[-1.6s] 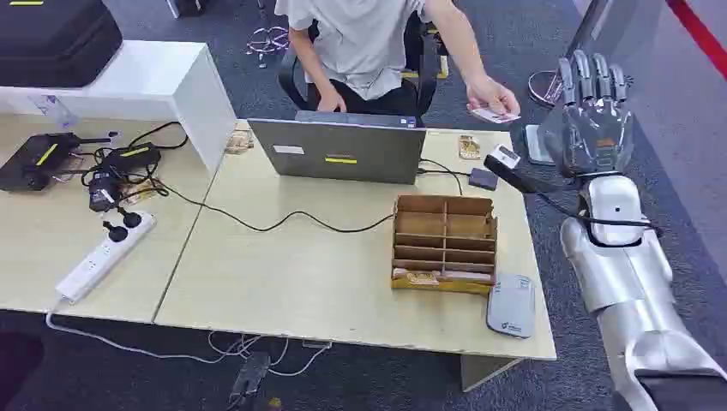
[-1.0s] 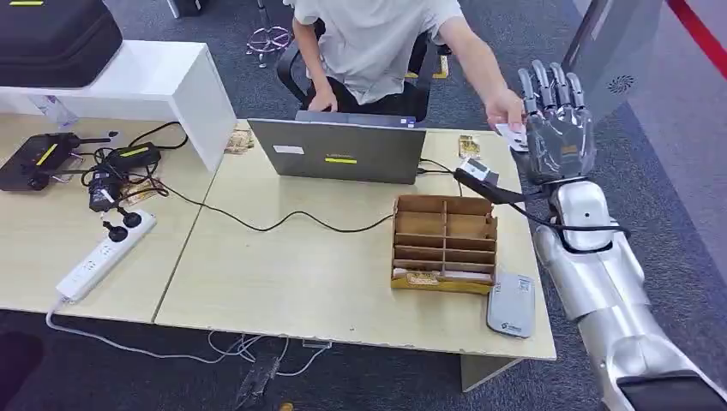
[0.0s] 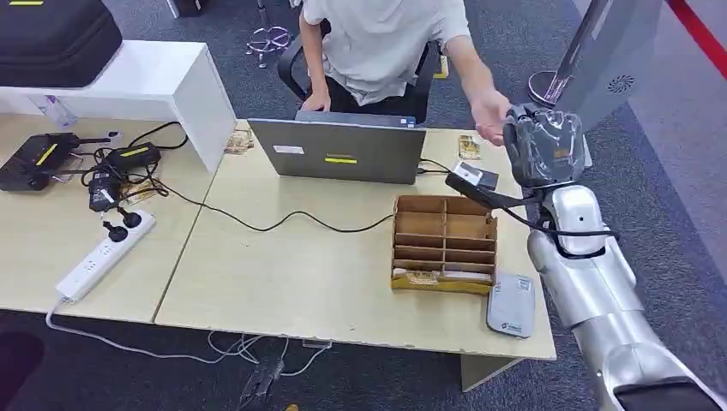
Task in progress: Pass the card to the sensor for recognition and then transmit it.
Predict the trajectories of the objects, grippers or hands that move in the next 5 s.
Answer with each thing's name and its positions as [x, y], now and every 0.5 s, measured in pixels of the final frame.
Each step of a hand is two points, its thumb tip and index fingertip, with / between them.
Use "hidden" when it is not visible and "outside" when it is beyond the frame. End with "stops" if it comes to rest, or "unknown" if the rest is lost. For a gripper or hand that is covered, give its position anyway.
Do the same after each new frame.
white ID card: [526, 127] [539, 179] [553, 231] [544, 243] [529, 245] [546, 249] [554, 286] [538, 294] [532, 296] [541, 254] [521, 118]
robot hand: [508, 132]/[511, 115] [531, 186]/[534, 171] [554, 241]/[558, 227] [541, 252]/[544, 239] [520, 252]/[522, 240] [532, 255]/[536, 244] [542, 291]/[545, 280] [523, 300]/[527, 288] [516, 304]/[519, 293] [527, 258]/[532, 248] [508, 126]/[513, 111]
human hand on the left: [327, 110]/[315, 115] [335, 111]/[325, 116] [344, 111]/[335, 118] [344, 109]/[334, 117] [343, 106]/[331, 115] [342, 109]/[331, 116] [340, 103]/[326, 114] [344, 108]/[331, 115] [348, 112]/[337, 118] stops
human hand on the right: [508, 117]/[502, 139] [462, 118]/[464, 135] [416, 120]/[426, 131] [407, 120]/[419, 131] [407, 120]/[420, 131] [408, 119]/[420, 131] [408, 119]/[420, 131] [408, 119]/[421, 131] [408, 118]/[421, 129] [439, 102]/[461, 123] [467, 102]/[500, 96]

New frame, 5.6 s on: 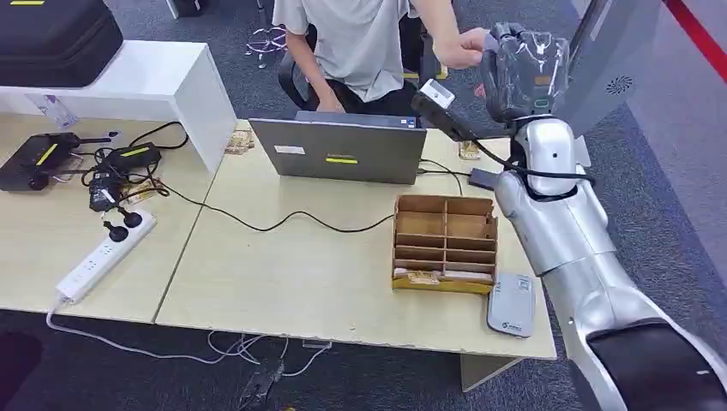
white ID card: [499, 49] [449, 125] [439, 136] [431, 145] stops
robot hand: [487, 56]/[492, 37] [465, 114]/[480, 23] [447, 208]/[455, 135] [427, 290]/[428, 229] [407, 301]/[398, 239] [400, 300]/[389, 238] [396, 298]/[384, 236] [399, 295]/[387, 233] [409, 292]/[401, 238] [416, 288]/[412, 255] [424, 274]/[422, 258]
human hand on the right: [480, 57]/[494, 44] [446, 112]/[458, 115] [442, 124]/[452, 124] [437, 133]/[446, 131] [422, 119]/[432, 122] [408, 115]/[417, 120] [394, 115]/[403, 120] [383, 114]/[393, 120] [378, 112]/[388, 119] [373, 109]/[381, 117] [370, 105]/[375, 114]

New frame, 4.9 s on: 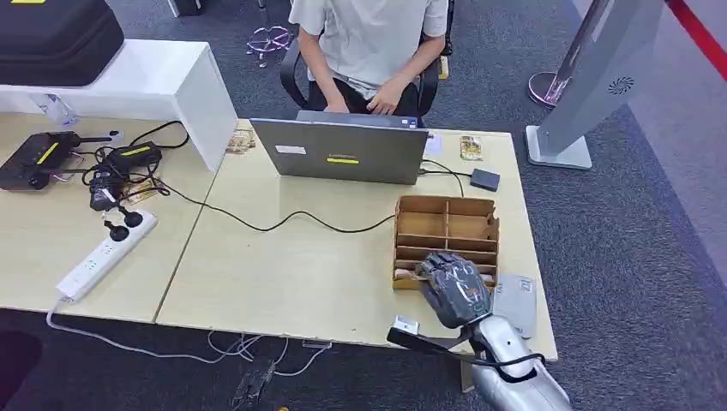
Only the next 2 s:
gold patterned card: [424, 278] [428, 225] [432, 172] [442, 120] [461, 71]
robot hand: [423, 285]/[420, 269] [428, 230]/[428, 211] [434, 174]/[436, 154] [445, 122]/[448, 100] [464, 75]/[466, 54]
human hand on the right: [369, 107]/[375, 116] [374, 100]/[376, 108] [380, 94]/[377, 100] [402, 85]/[400, 93] [448, 73]/[455, 86]

